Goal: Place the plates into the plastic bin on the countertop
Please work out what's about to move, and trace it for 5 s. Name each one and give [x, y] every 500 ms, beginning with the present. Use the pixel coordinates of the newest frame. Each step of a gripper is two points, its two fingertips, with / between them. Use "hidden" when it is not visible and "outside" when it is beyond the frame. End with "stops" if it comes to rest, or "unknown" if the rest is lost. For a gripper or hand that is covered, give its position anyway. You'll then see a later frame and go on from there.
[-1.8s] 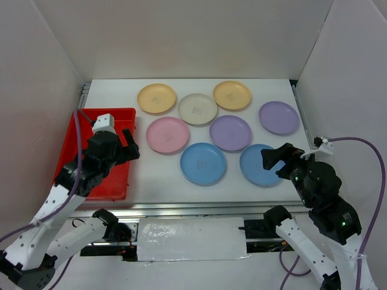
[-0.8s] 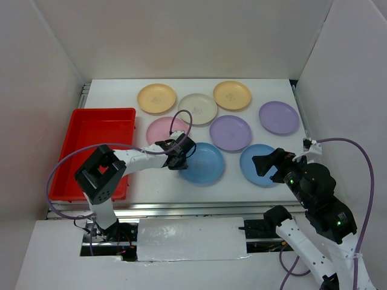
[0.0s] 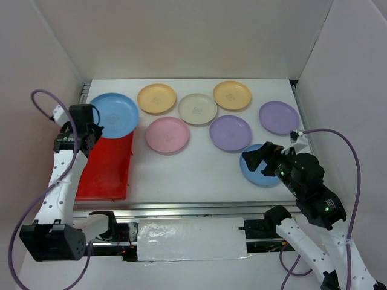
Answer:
blue plate: [113, 115] [101, 126] [103, 135] [103, 135] [103, 135] [103, 135] [103, 135] [103, 135] hidden hidden hidden
pink plate: [167, 135] [167, 135] [167, 135] [167, 135] [167, 135] [170, 134] [151, 122] [113, 112] [109, 122] [105, 132] [103, 135]
robot's left gripper: [95, 132]/[95, 132] [83, 144]/[83, 144] [86, 144]/[96, 126] [149, 135]/[167, 125] [147, 145]/[162, 134] [152, 149]/[159, 143] [150, 150]/[150, 150] [86, 135]/[86, 135] [83, 151]/[91, 135] [142, 125]/[160, 116] [196, 142]/[214, 139]
robot's right gripper: [243, 153]/[262, 155] [236, 152]/[253, 153] [234, 152]/[251, 153] [229, 153]/[246, 154] [228, 156]/[244, 156] [226, 158]/[242, 158] [225, 158]/[241, 158] [222, 158]/[238, 158] [221, 159]/[236, 158] [229, 150]/[247, 154] [247, 146]/[265, 154]

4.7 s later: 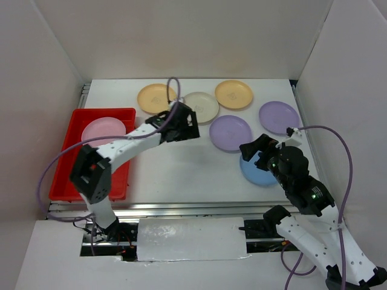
purple plate: [230, 133] [230, 133] [227, 134] [219, 139] [117, 118] [101, 128] [103, 134] stops
blue plate: [262, 165] [262, 165] [262, 165] [262, 165] [262, 165] [262, 165] [262, 165] [262, 165] [257, 164] [196, 152] [102, 123]
robot's left gripper: [178, 137]/[197, 134] [203, 137]/[219, 134] [205, 139]/[208, 138] [194, 137]/[194, 137] [96, 128]/[96, 128] [82, 146]/[89, 135] [145, 128]/[163, 120] [225, 154]/[242, 158] [237, 156]/[238, 156] [145, 129]/[145, 129] [83, 142]/[83, 142]
robot's right gripper: [242, 145]/[259, 153] [245, 148]/[264, 155] [244, 150]/[263, 156] [244, 150]/[263, 155] [235, 153]/[254, 158] [234, 154]/[253, 158] [242, 147]/[261, 154] [263, 144]/[281, 154] [261, 147]/[280, 156] [249, 149]/[268, 156] [231, 147]/[248, 153]

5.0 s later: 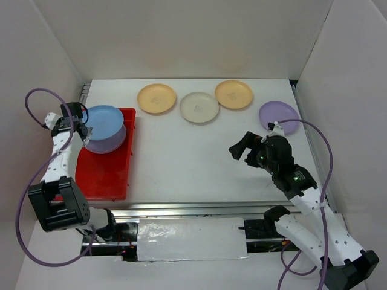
blue plate: [102, 123] [102, 132] stops
cream plate: [199, 108] [199, 108] [199, 108] [199, 108] [196, 114] [181, 143] [180, 142] [98, 116] [103, 130] stops
robot's left gripper: [85, 139]/[85, 139] [79, 142]/[89, 125] [114, 137]/[133, 130] [117, 151]/[137, 147] [113, 151]/[133, 146] [152, 150]/[171, 149] [168, 150]/[168, 150] [87, 134]/[87, 134] [89, 148]/[97, 131] [98, 130]/[116, 119] [155, 160]/[175, 162]
robot's right gripper: [231, 148]/[248, 154] [227, 146]/[244, 152] [215, 124]/[231, 134] [210, 106]/[222, 116] [216, 120]/[216, 120] [205, 140]/[205, 140] [208, 149]/[221, 149] [221, 150]/[240, 154] [225, 150]/[243, 153] [253, 130]/[267, 143] [279, 129]/[284, 147]

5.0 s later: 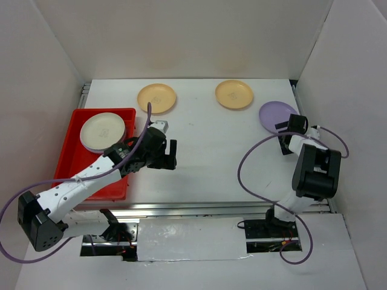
purple plate: [279, 118] [278, 115] [274, 115] [227, 116] [192, 127] [149, 122] [104, 126] [102, 130] stops
yellow plate: [234, 94] [234, 94] [234, 94] [234, 94] [234, 94] [234, 94] [234, 94] [234, 94] [234, 94] [236, 93] [210, 121]
robot's left gripper: [155, 160]/[175, 162] [159, 160]/[179, 162] [152, 154]/[173, 154] [161, 136]/[181, 136] [168, 136]/[175, 136] [116, 133]/[116, 133] [92, 150]/[99, 135] [79, 135]/[94, 119] [105, 152]/[125, 146] [109, 156]/[128, 151] [131, 133]/[151, 131]
robot's right gripper: [279, 129]/[284, 147] [276, 121]/[280, 136] [278, 132]/[278, 132] [246, 127]/[246, 127] [218, 138]/[218, 138] [216, 140]/[232, 146] [218, 147]/[233, 153] [231, 128]/[244, 140] [244, 104]/[249, 119] [246, 106]/[247, 107] [229, 125]/[229, 125]

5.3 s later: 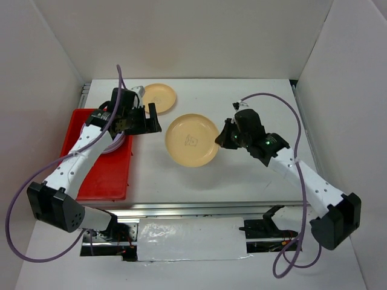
yellow plate: [192, 140] [184, 150] [178, 143] [156, 136] [99, 126] [101, 129] stops
yellow plate: [157, 98] [157, 98] [157, 98] [157, 98] [157, 98] [157, 98] [157, 98] [157, 98] [157, 98] [156, 99] [166, 96]
robot's left gripper: [143, 131]/[161, 129] [146, 129]/[165, 126] [150, 134]/[167, 133] [137, 128]/[137, 128] [83, 136]/[83, 136] [79, 136]/[91, 119] [164, 109]/[183, 106] [172, 93]/[189, 97] [162, 100]/[178, 105] [164, 105]/[176, 108] [188, 104]/[188, 104]
robot's right gripper: [217, 140]/[217, 140] [209, 149]/[209, 149] [202, 140]/[202, 140] [199, 137]/[216, 140] [211, 150]/[228, 154] [210, 150]/[226, 153] [213, 157]/[228, 160] [217, 173]/[229, 173] [220, 180]/[233, 180] [217, 181]/[230, 181] [219, 177]/[232, 176]

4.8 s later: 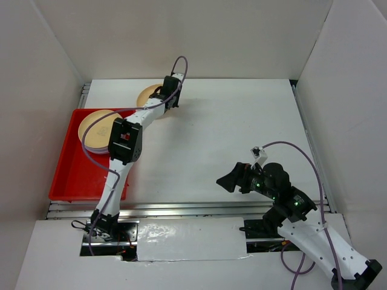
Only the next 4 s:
yellow plate: [155, 100] [186, 89] [107, 108] [96, 117] [100, 127] hidden [100, 127] stops
robot's left gripper: [174, 102]/[174, 102] [207, 95]/[207, 95] [127, 101]/[127, 101] [117, 108]/[117, 108] [105, 104]/[125, 100] [107, 123]/[133, 119] [75, 162]/[98, 152] [73, 169]/[96, 160] [74, 169]/[97, 160]
robot's right gripper: [217, 180]/[231, 180] [217, 176]/[230, 176] [214, 174]/[228, 175] [212, 177]/[226, 178] [212, 177]/[227, 178] [242, 146]/[263, 150] [289, 156]/[310, 159] [286, 169]/[306, 171] [282, 170]/[303, 171]

